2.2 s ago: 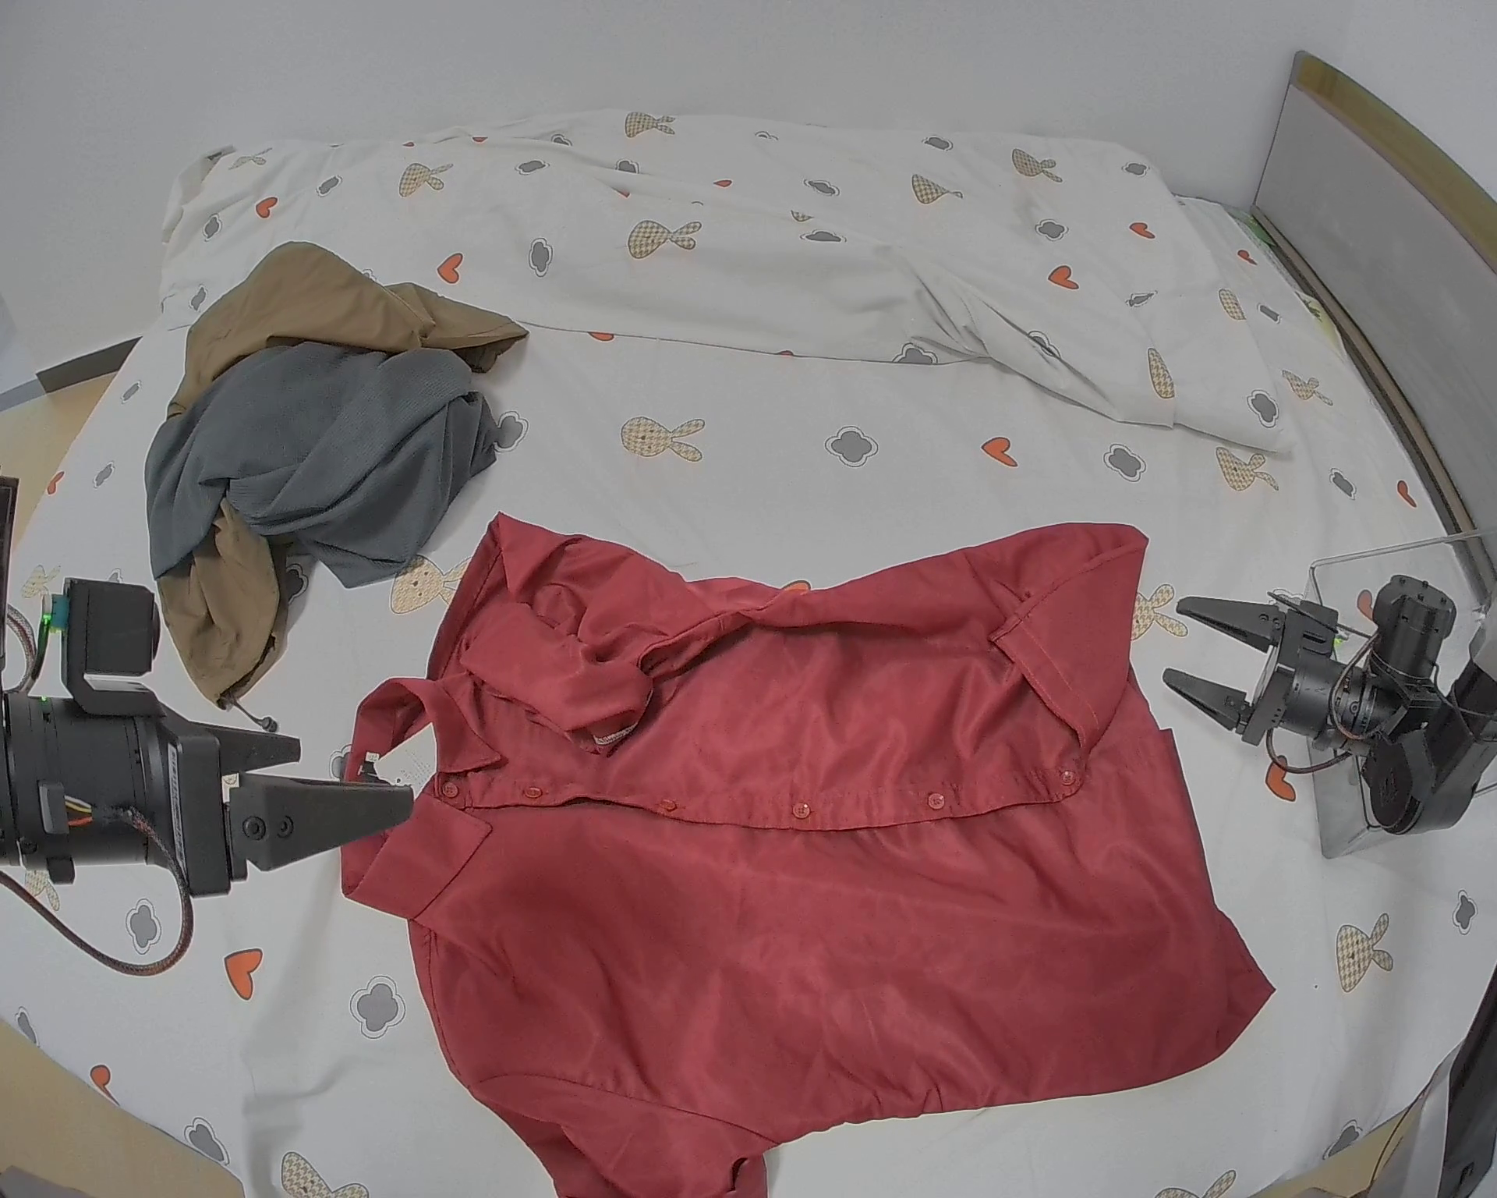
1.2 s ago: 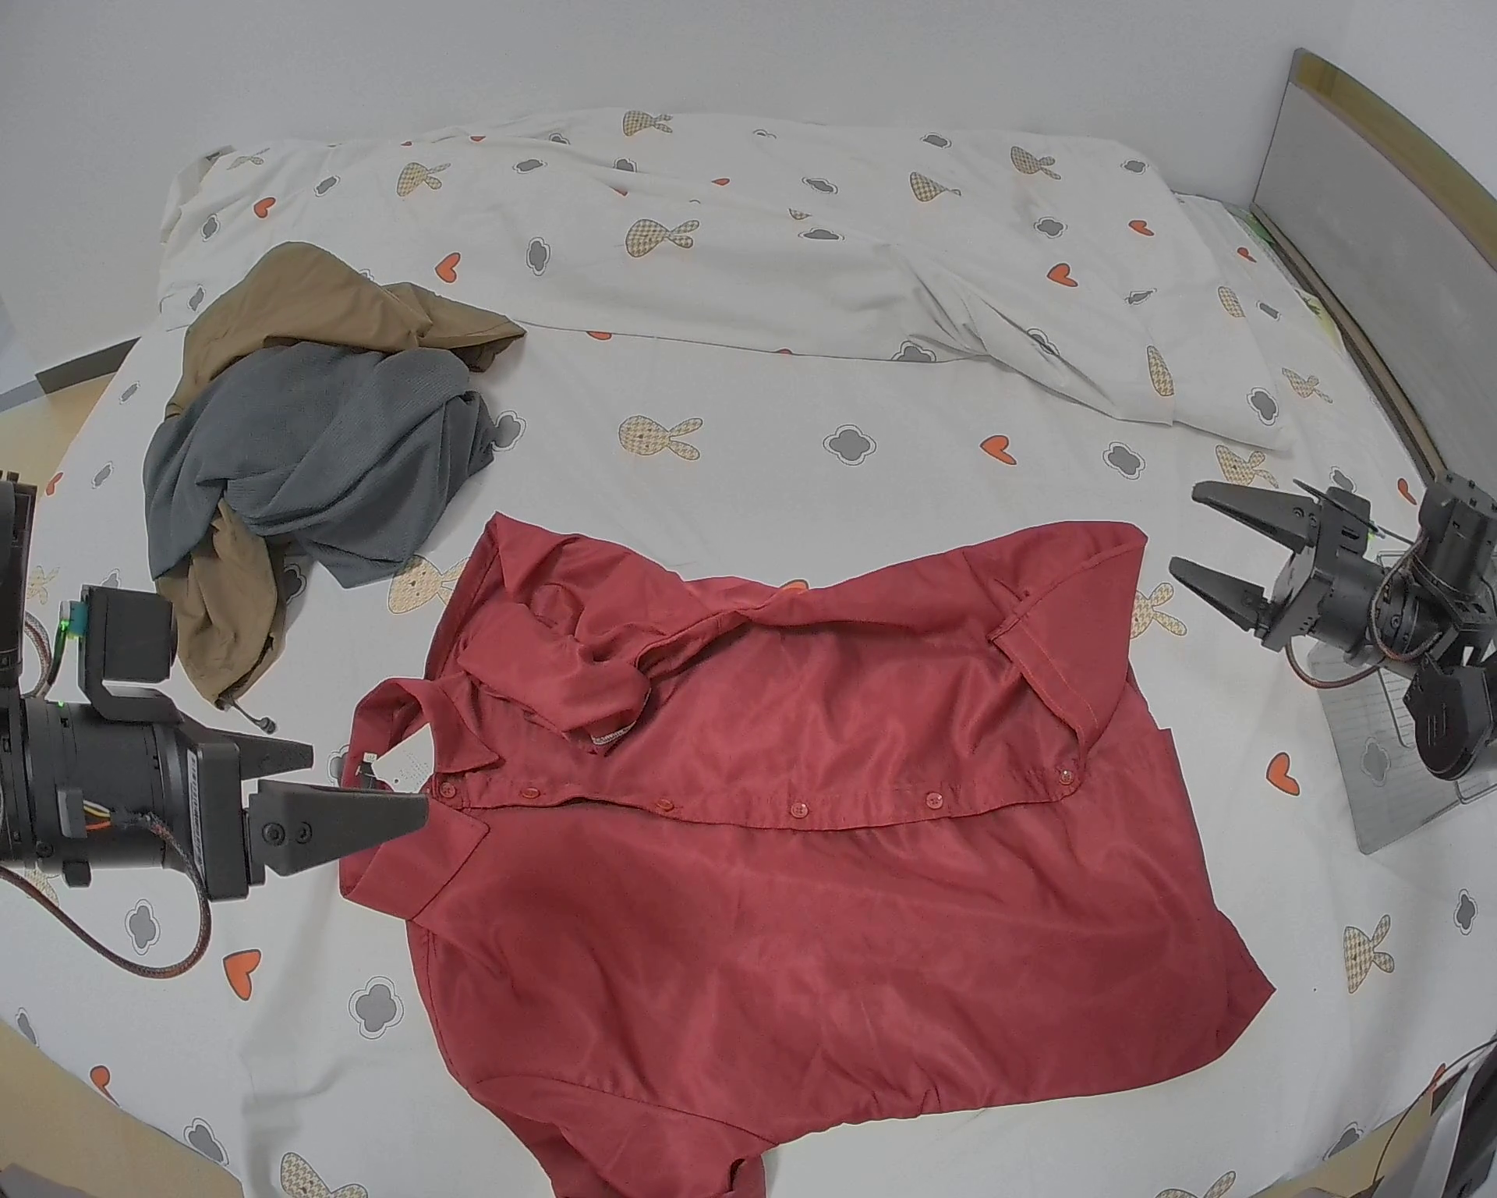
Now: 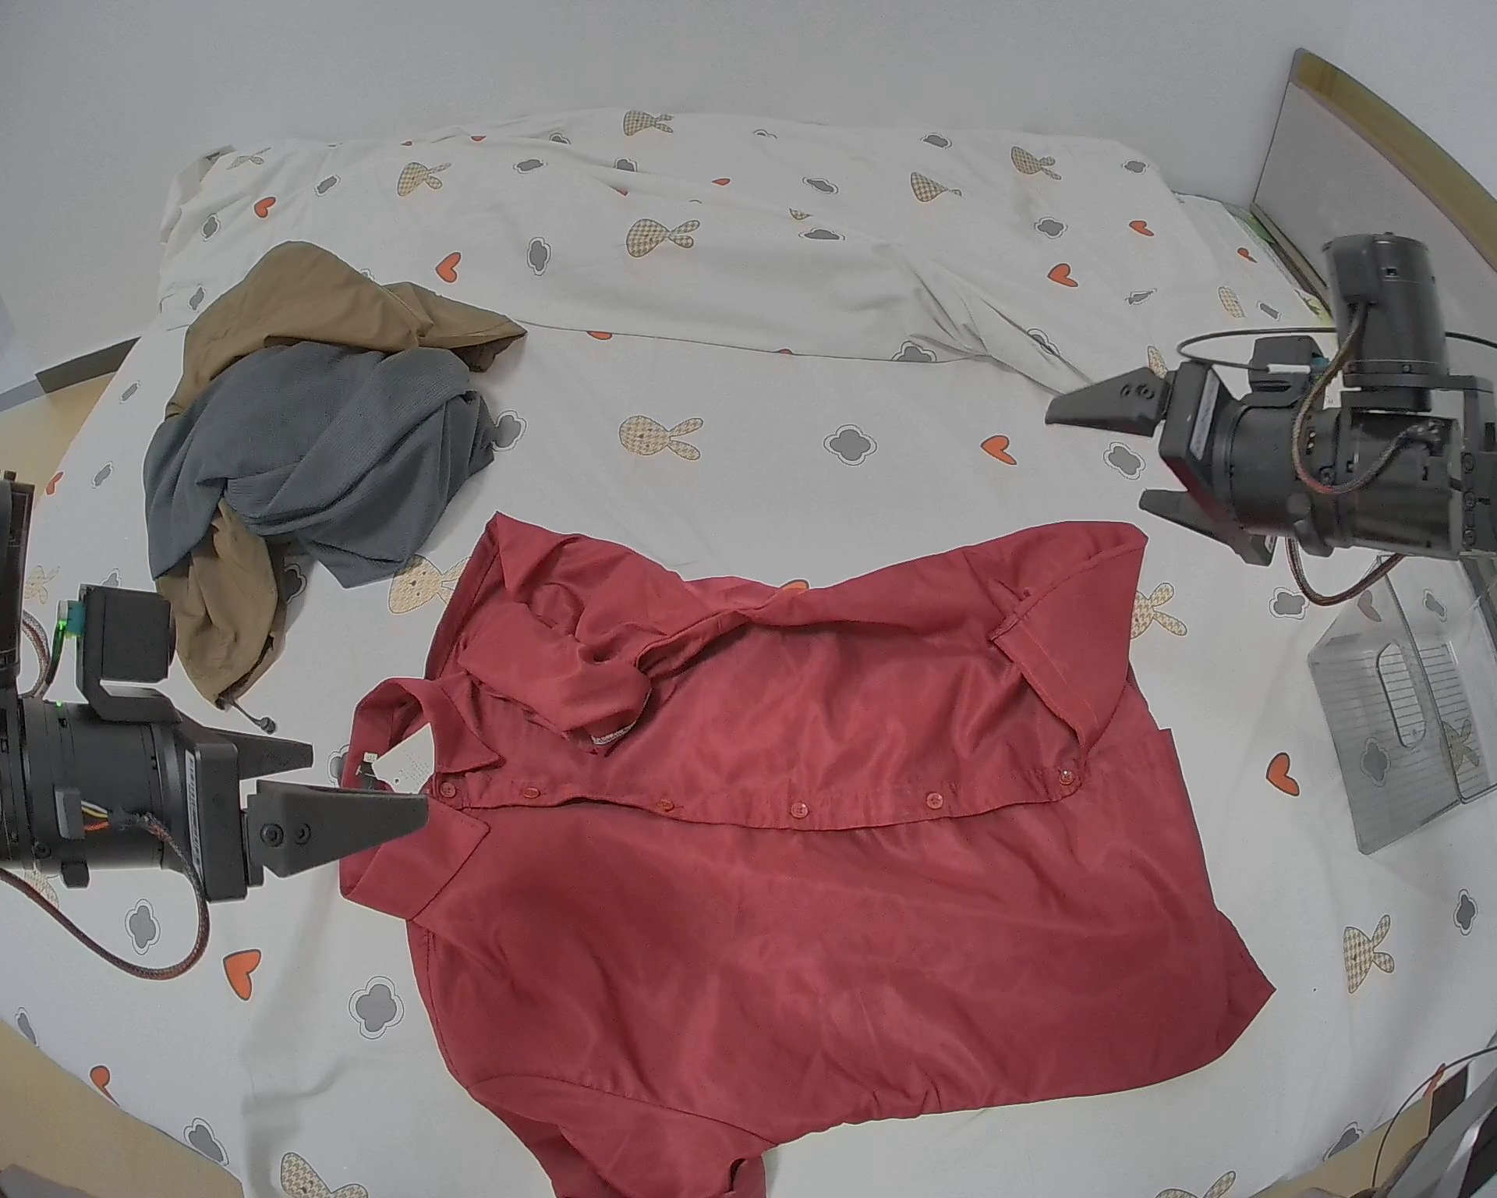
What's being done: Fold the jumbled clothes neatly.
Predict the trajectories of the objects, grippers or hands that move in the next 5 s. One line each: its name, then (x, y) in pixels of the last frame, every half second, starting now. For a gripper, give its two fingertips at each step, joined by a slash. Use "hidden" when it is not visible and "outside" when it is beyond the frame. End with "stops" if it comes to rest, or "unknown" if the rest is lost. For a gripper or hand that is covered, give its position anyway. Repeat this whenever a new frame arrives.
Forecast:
robot's left gripper: (317, 745)/(423, 793) (314, 742)/(420, 789) (305, 734)/(409, 782) (300, 731)/(403, 780) (299, 733)/(402, 782) (300, 733)/(403, 782) (302, 735)/(406, 784) (327, 698)/(426, 729) (403, 648)/(490, 654) (418, 884)/(518, 928) (401, 1093)/outside
robot's right gripper: (1055, 413)/(1150, 502) (1029, 599)/(1161, 595) (1011, 671)/(1132, 634) (998, 669)/(1113, 636) (1079, 624)/(1086, 623) (1187, 643)/(1194, 642) (1171, 717)/(1277, 707) (1161, 636)/(1273, 667) (1294, 598)/(1316, 669) (1398, 590)/(1388, 657) (1399, 615)/(1382, 675)

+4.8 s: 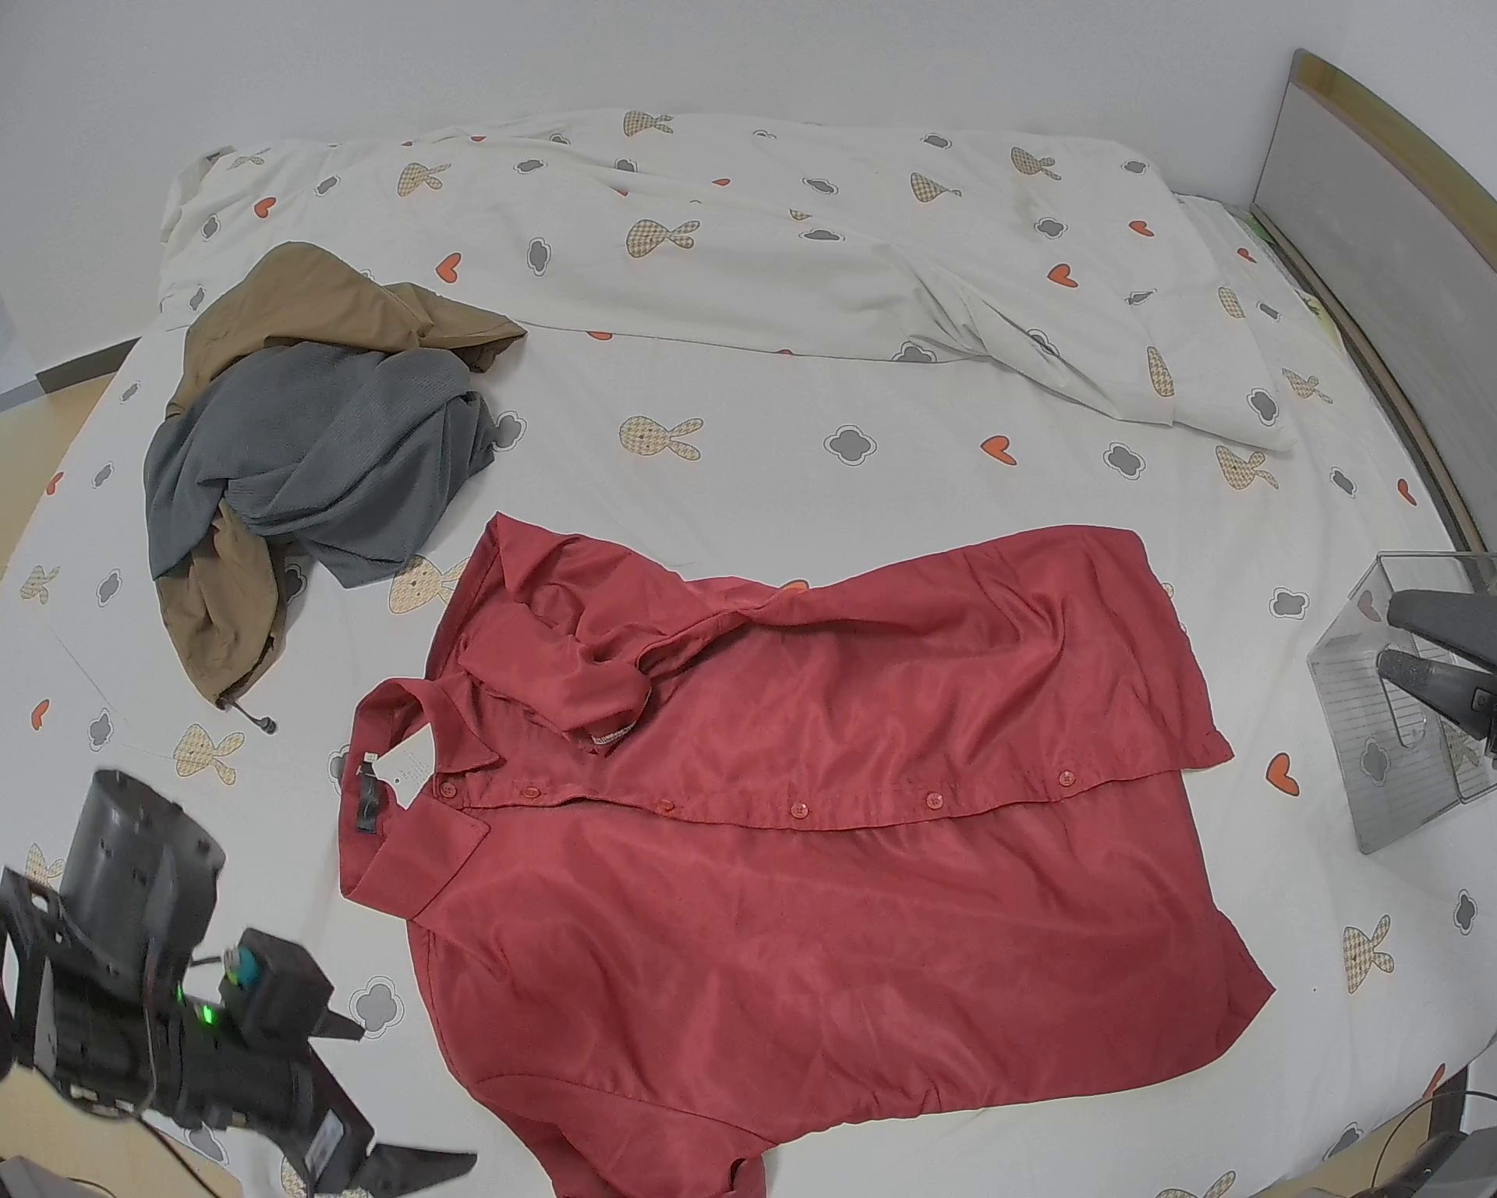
red button-up shirt: (800, 847) (800, 847) (800, 847) (800, 847) (800, 849) (798, 868) stops
robot's left gripper: (371, 1026)/(474, 1145) (474, 1128)/outside (558, 1151)/outside (625, 1161)/outside outside outside outside (584, 1182)/outside (418, 827)/(554, 942) (301, 677)/(408, 759) (283, 671)/(386, 753)
robot's right gripper: (1403, 604)/(1388, 667) (1391, 626)/(1376, 685) (1381, 641)/(1366, 696) (1376, 648)/(1362, 701) (1376, 648)/(1362, 702) (1373, 654)/(1359, 706) (1368, 657)/(1356, 710) (1286, 714)/(1305, 758) (1238, 886)/(1299, 871) (1216, 938)/(1258, 945) (1199, 946)/(1230, 963)

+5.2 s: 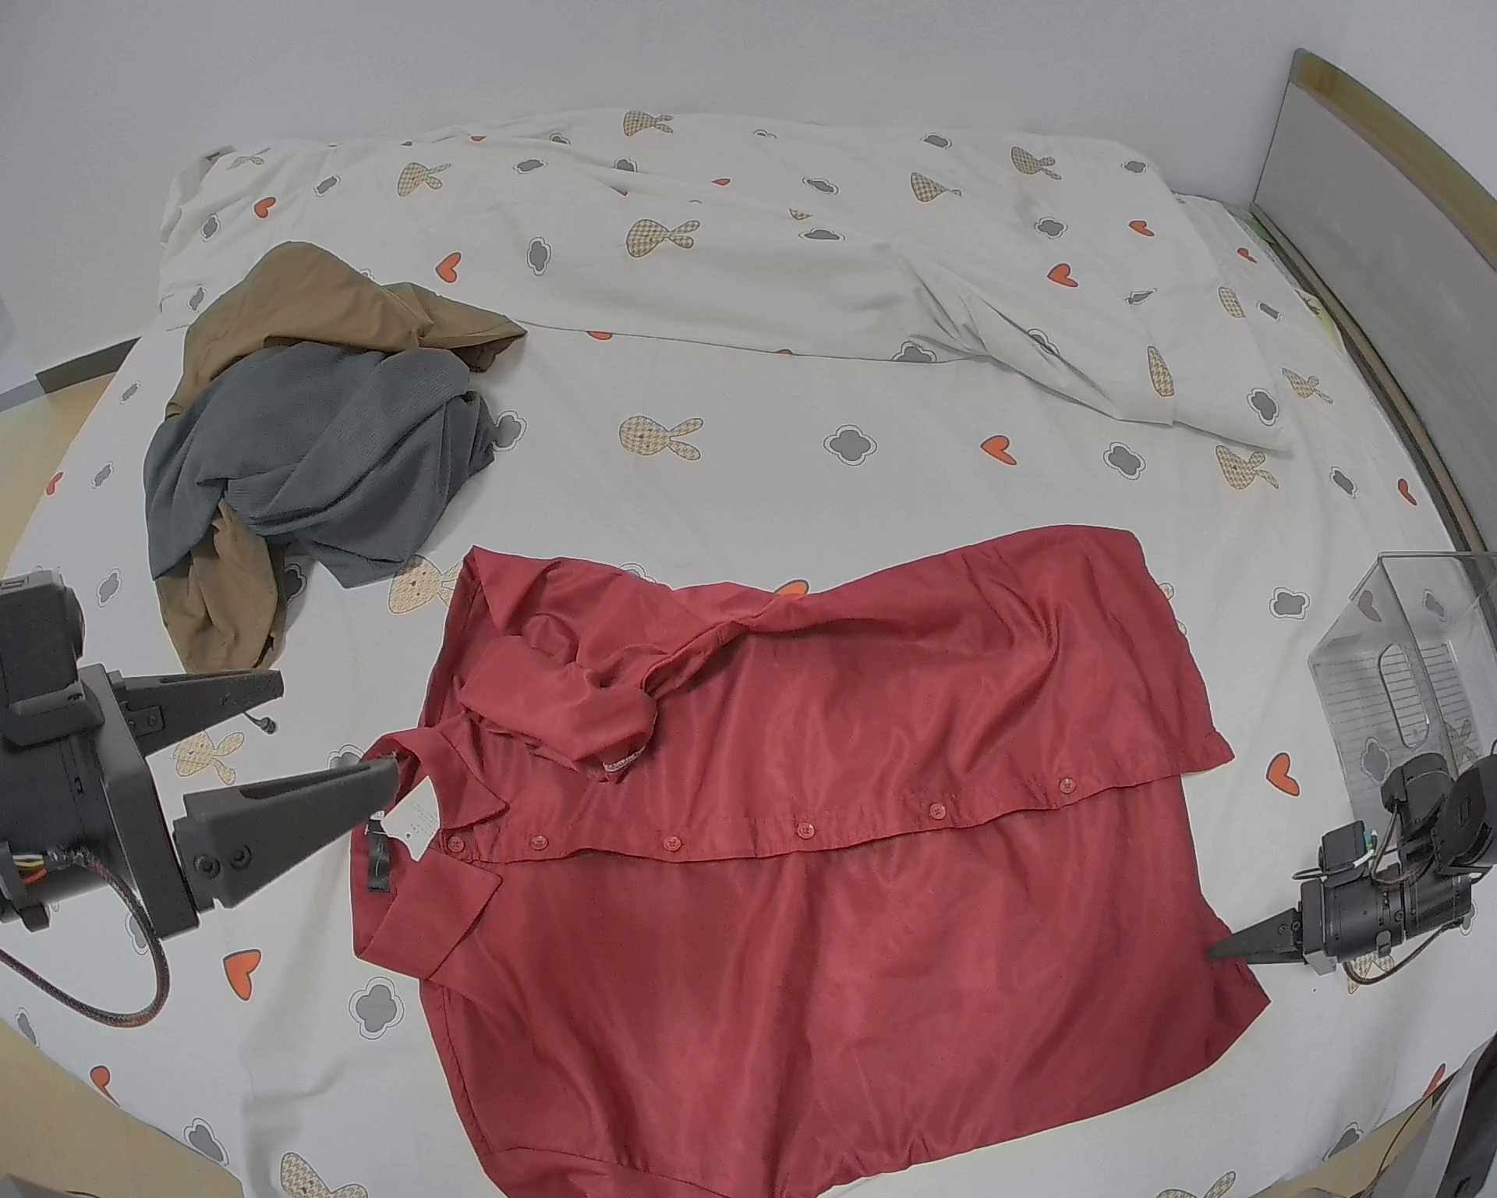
robot's left gripper: (283, 674)/(387, 756) (287, 680)/(391, 763) (289, 682)/(393, 766) (290, 689)/(396, 775) (292, 693)/(397, 781) (307, 698)/(415, 778) (397, 674)/(482, 688) (436, 684)/(536, 718) (501, 698)/(608, 700) (545, 687)/(590, 690) (539, 543)/(545, 543)
robot's right gripper: (1213, 951)/(1225, 958) (1235, 951)/(1237, 952) (1288, 948)/(1290, 949) (1308, 977)/(1310, 978) (1291, 959)/(1339, 964) (1257, 887)/(1302, 896) (1212, 503)/(1228, 636) (1180, 511)/(1254, 603) (1175, 561)/(1284, 615) (1170, 584)/(1280, 633) (1167, 592)/(1277, 638)

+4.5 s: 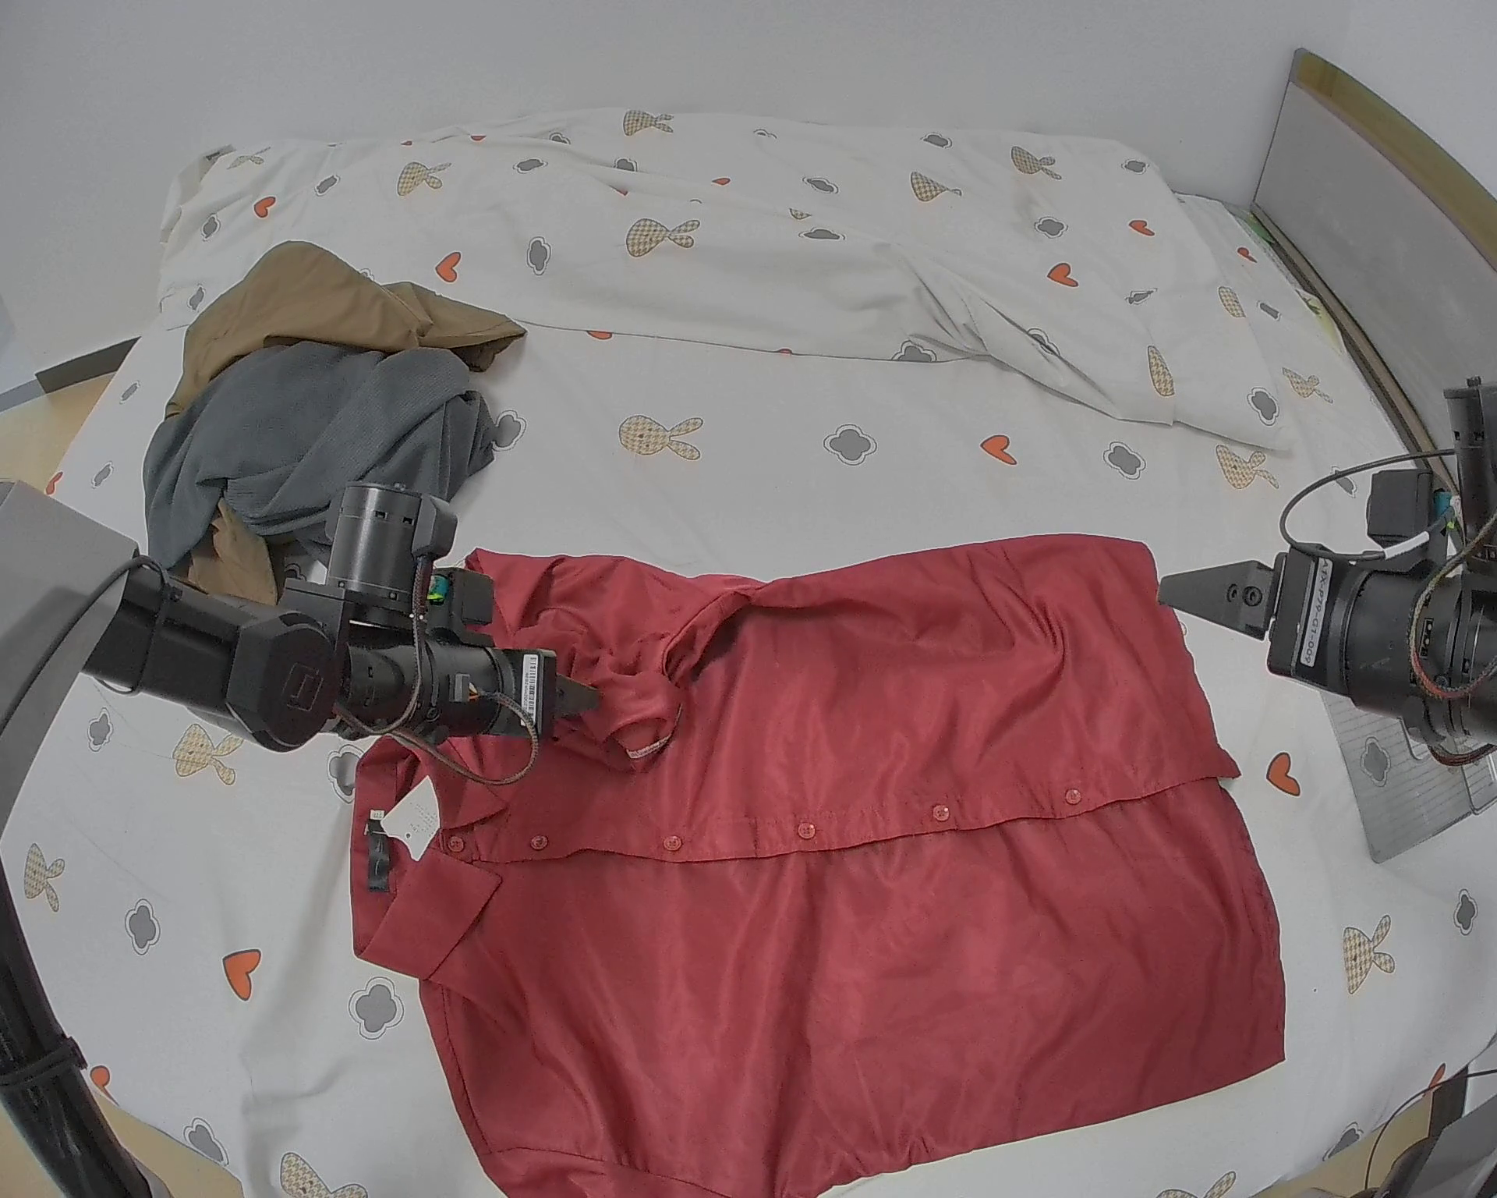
robot's left gripper: (539, 689)/(598, 692) (542, 557)/(548, 557) (517, 475)/(522, 475) (512, 455)/(558, 456) (479, 495)/(579, 499) (430, 665)/(518, 672) (341, 691)/(411, 693) (334, 708)/(402, 717) stops
robot's right gripper: (1170, 582)/(1280, 632) (1168, 590)/(1278, 637) (1170, 619)/(1281, 660) (1182, 624)/(1291, 665) (1184, 622)/(1292, 664) (1178, 674)/(1287, 699) (1138, 613)/(1223, 638) (1113, 585)/(1191, 611) (1114, 591)/(1190, 615) (1110, 611)/(1185, 633) (1139, 616)/(1167, 625)

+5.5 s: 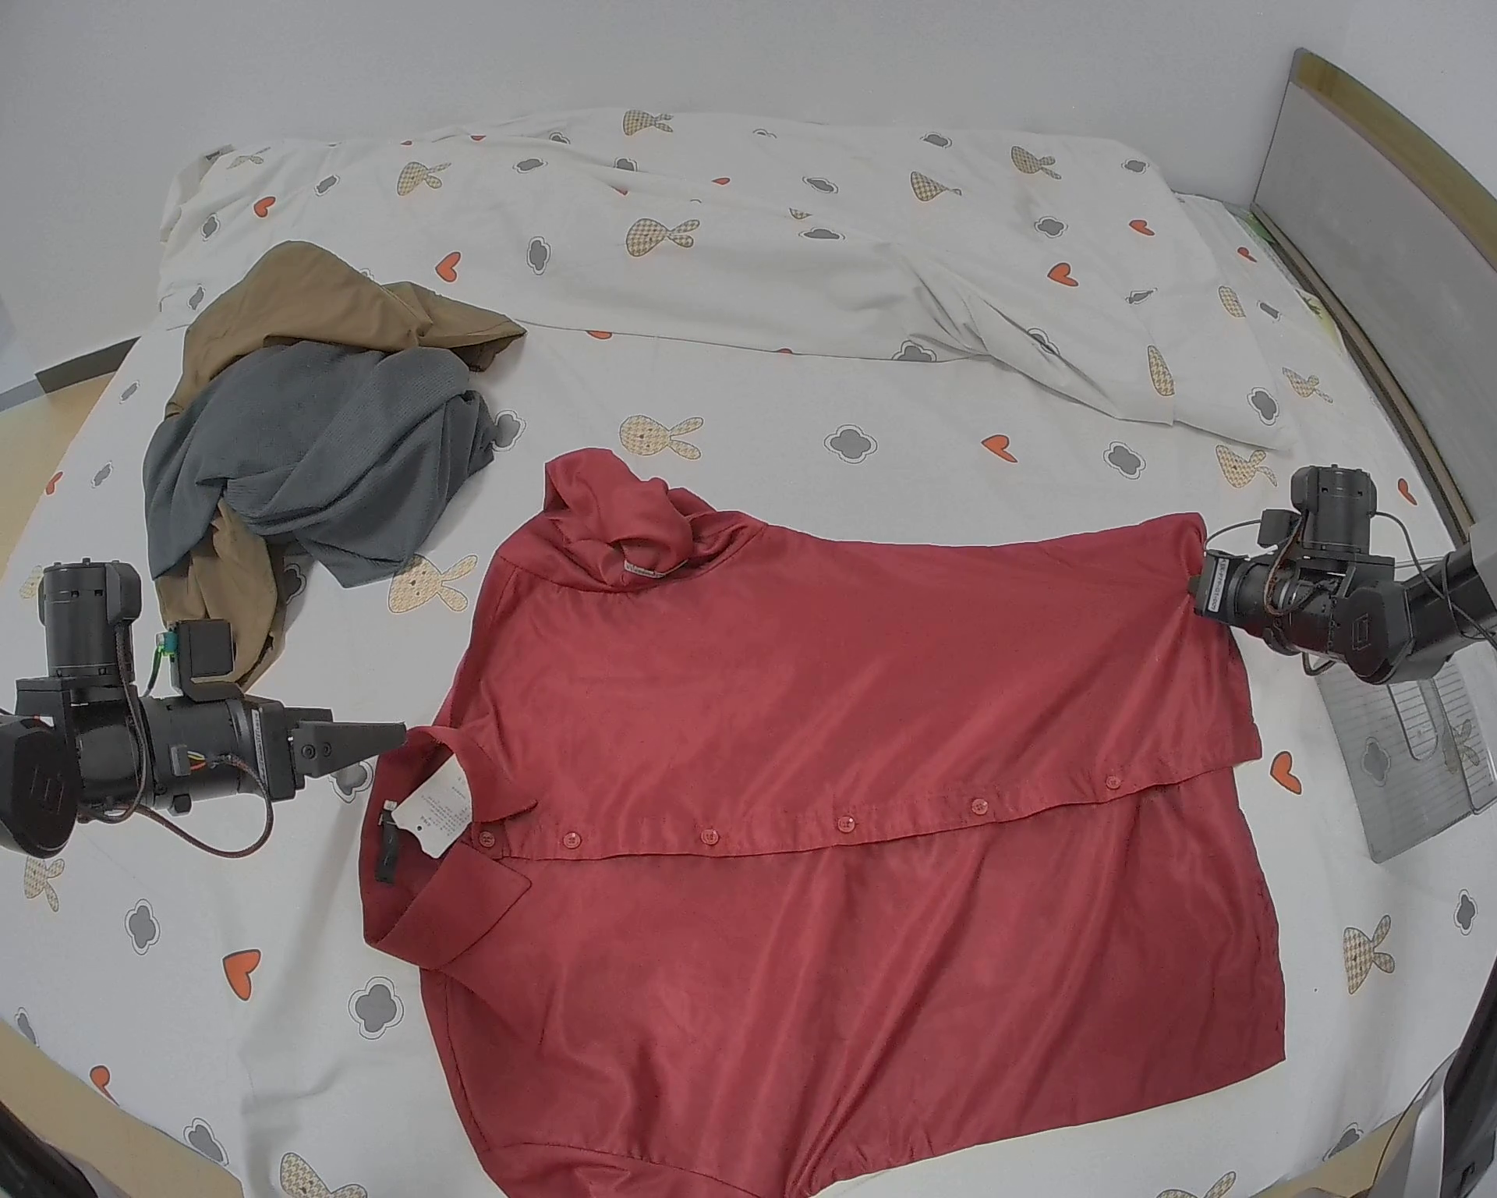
robot's left gripper: (335, 710)/(403, 723) (335, 710)/(403, 724) (343, 726)/(412, 749) (383, 755)/(453, 784) (379, 728)/(453, 753) (389, 740)/(464, 765) (437, 756)/(453, 761) (401, 731)/(405, 732) (347, 708)/(419, 715) (328, 708)/(432, 752) (393, 1045)/(487, 1195)
robot's right gripper: (1196, 579)/(1201, 581) (1174, 579)/(1211, 592) (1203, 502)/(1282, 537) (1244, 558)/(1317, 594) (1263, 576)/(1331, 609) (1265, 602)/(1330, 632) (1269, 606)/(1332, 633) (1263, 617)/(1326, 642) (1261, 622)/(1326, 647) (1147, 737)/(1257, 723) (1039, 1021)/(1167, 918)

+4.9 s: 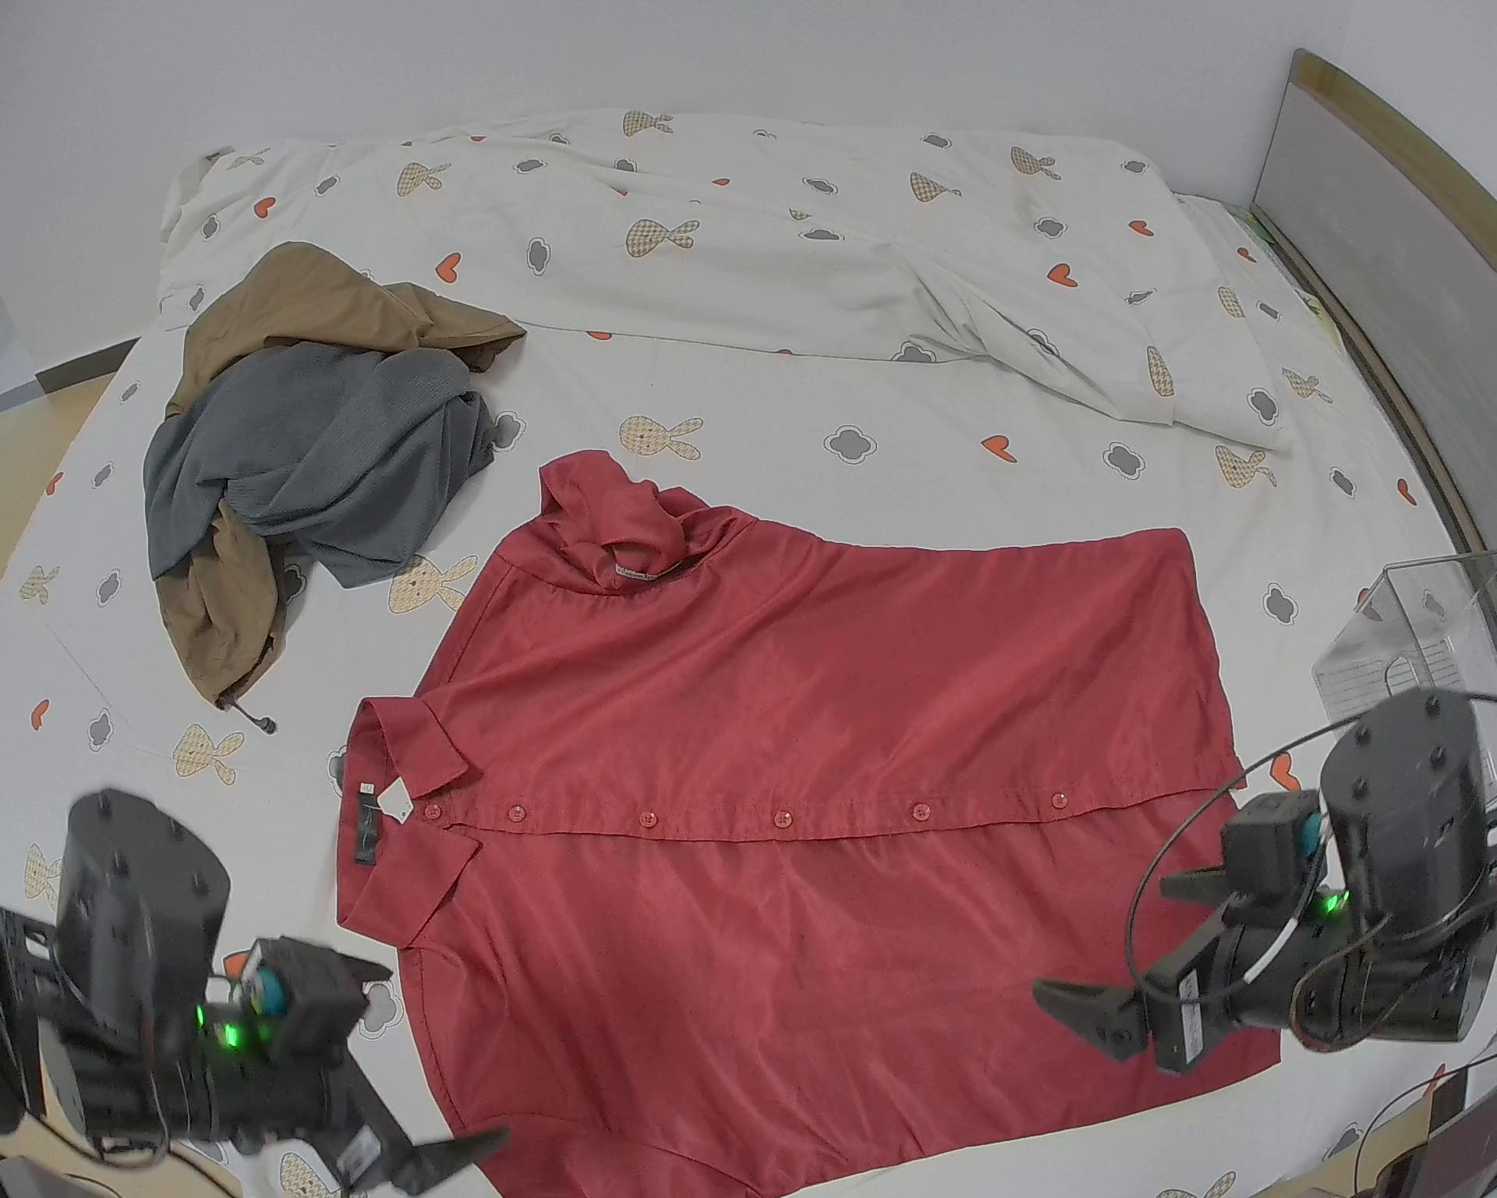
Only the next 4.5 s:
robot's left gripper: (398, 964)/(506, 1108) (407, 1117)/outside (507, 1177)/outside outside outside outside (559, 1188)/outside (528, 1137)/outside (568, 1139)/outside (599, 1184)/(603, 1190)
robot's right gripper: (1040, 975)/(1170, 882) (1041, 1060)/(1164, 954) (1028, 1071)/(1150, 967) (1027, 1071)/(1148, 969) (1022, 1073)/(1144, 970) (1023, 1071)/(1145, 969) (1024, 1071)/(1146, 970) (1024, 1071)/(1146, 970) (1025, 1071)/(1147, 969) (1029, 1096)/(1147, 987)

